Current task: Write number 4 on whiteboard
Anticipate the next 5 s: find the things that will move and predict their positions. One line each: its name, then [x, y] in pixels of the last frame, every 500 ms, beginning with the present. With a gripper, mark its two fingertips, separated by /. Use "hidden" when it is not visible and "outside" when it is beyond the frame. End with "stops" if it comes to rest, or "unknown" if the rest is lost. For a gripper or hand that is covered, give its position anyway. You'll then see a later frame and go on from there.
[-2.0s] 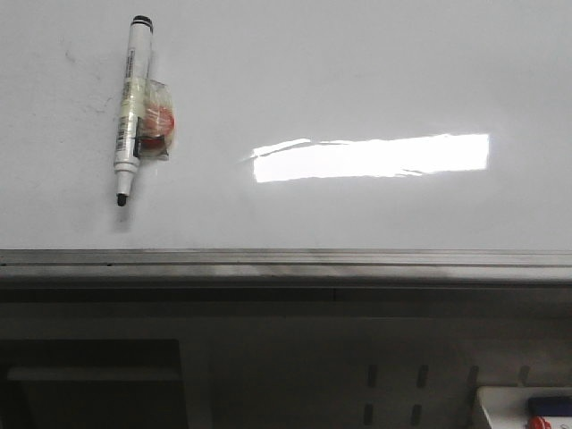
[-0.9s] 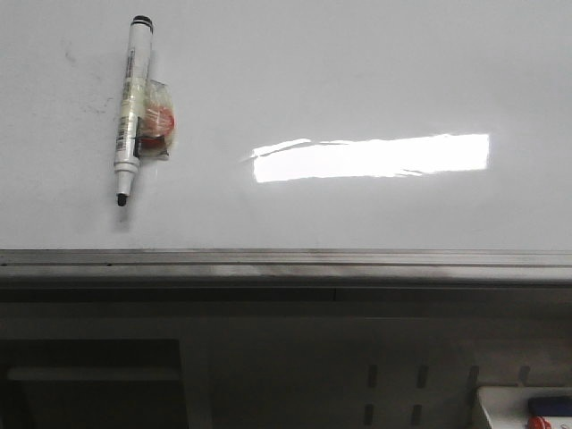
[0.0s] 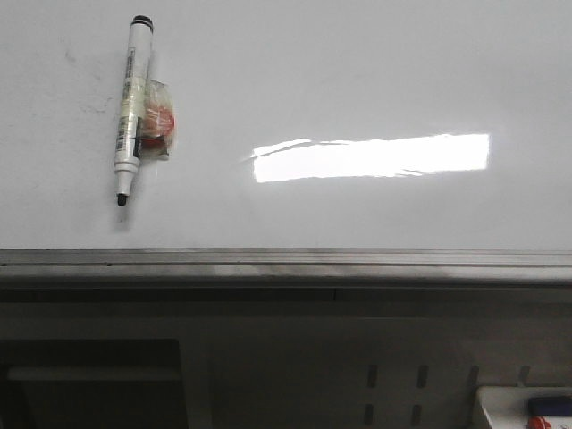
white marker with taped red magnet: [139, 112] [139, 112] [139, 112] [139, 112] [139, 112] [143, 112] [189, 67] [225, 89] [225, 88] [222, 91] [223, 104]
left gripper: outside outside outside outside [148, 140]/[93, 156] [151, 161]/[113, 169] [165, 154]/[147, 128] [162, 194]/[157, 125] [162, 191]/[157, 121] [156, 193]/[150, 123] [155, 198]/[154, 128]
right gripper: outside outside outside outside outside outside outside [451, 15]/[480, 6] [223, 71]/[270, 49] [170, 132]/[206, 107] [191, 131]/[213, 116]

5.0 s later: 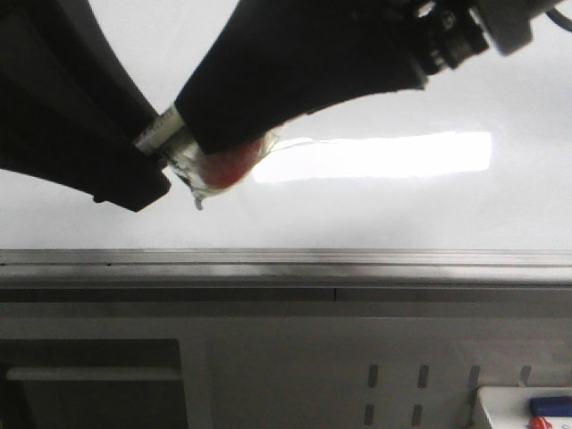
white marker with taped red magnet: [223, 104] [218, 118] [283, 73] [347, 27] [369, 17] [326, 61] [283, 105] [268, 122] [354, 110] [399, 72] [356, 36]
left gripper: [155, 198]/[154, 128] [168, 194]/[174, 105] outside outside outside outside outside outside outside outside outside
right gripper: [191, 131]/[213, 116] [185, 139]/[210, 128] outside outside outside outside [253, 122]/[273, 119] [256, 122]/[276, 119] [344, 107]/[363, 107] [391, 66]/[410, 68] [345, 29]/[366, 32]

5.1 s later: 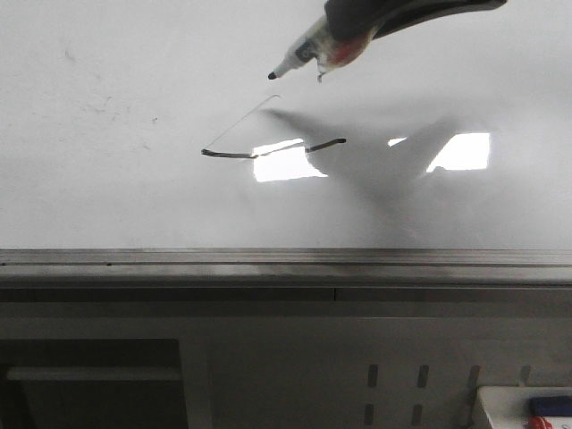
white marker with taped red magnet: [343, 31] [340, 60] [355, 147] [363, 150] [332, 31] [244, 5] [183, 0] [168, 0] [139, 4] [94, 54] [118, 50]
left gripper: outside outside outside outside outside [40, 0]/[55, 29] [68, 1]/[83, 21] [114, 4]/[128, 10] [135, 41]/[119, 49] [102, 95]/[71, 100] [129, 95]/[98, 99]
right gripper: [331, 24]/[351, 27] [328, 55]/[349, 56] [342, 145]/[363, 140] [350, 151]/[370, 144] [325, 30]/[349, 21] outside outside outside outside outside outside

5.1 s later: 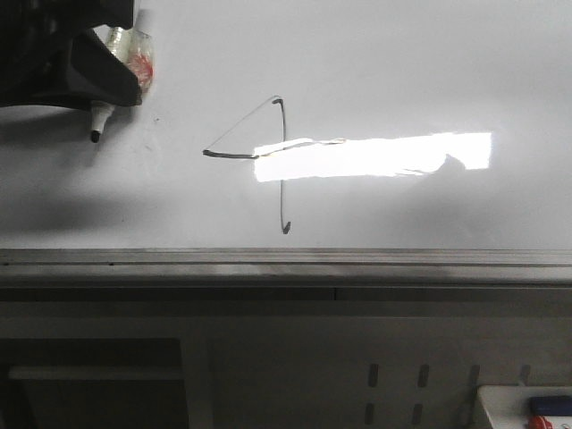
white marker with taped red magnet: [126, 46] [140, 56] [129, 72] [125, 66] [125, 66] [125, 66] [126, 66] [128, 66] [127, 66] stops
left gripper: [138, 92]/[107, 97] [162, 97]/[128, 102] [184, 89]/[122, 105] [171, 72]/[86, 95] outside outside outside outside outside outside outside

